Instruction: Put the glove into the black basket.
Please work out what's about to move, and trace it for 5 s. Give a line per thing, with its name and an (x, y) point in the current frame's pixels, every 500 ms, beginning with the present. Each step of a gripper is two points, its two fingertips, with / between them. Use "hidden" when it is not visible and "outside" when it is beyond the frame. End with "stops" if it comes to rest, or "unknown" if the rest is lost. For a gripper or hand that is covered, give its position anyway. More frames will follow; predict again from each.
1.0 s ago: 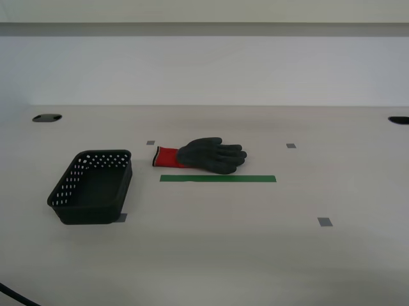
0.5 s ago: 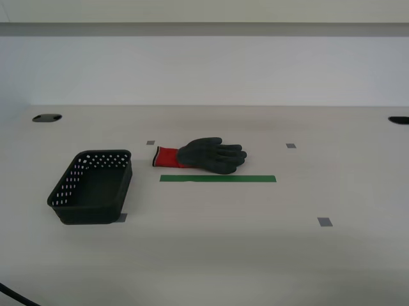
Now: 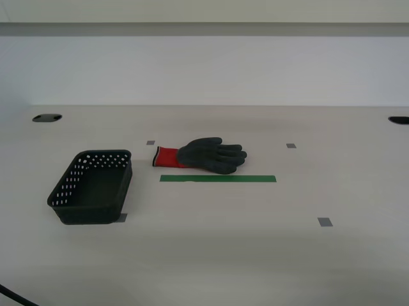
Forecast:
dark glove with red cuff: (202, 156) (202, 156) (202, 156) (202, 156) (202, 156) (202, 156) (201, 156) (195, 159) (203, 152) (219, 83) (189, 43)
robot's left gripper: outside (84, 7)/(84, 7) (147, 49)/(147, 49) (181, 101)/(181, 101) (208, 137)/(208, 137) (199, 147)/(207, 151) (195, 153)/(211, 157) (190, 165)/(198, 168) (199, 152)/(199, 152) (204, 82)/(204, 82) (183, 36)/(183, 36)

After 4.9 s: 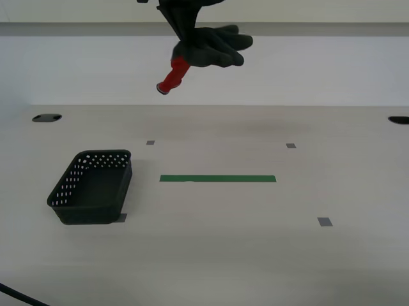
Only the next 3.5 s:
dark glove with red cuff: (205, 52) (118, 5) (96, 105) (104, 157) (105, 166) stops
robot's left gripper: (188, 45)/(188, 45) outside (78, 111)/(79, 111) (91, 168)/(91, 168) (71, 161)/(86, 165) (75, 98)/(75, 98) stops

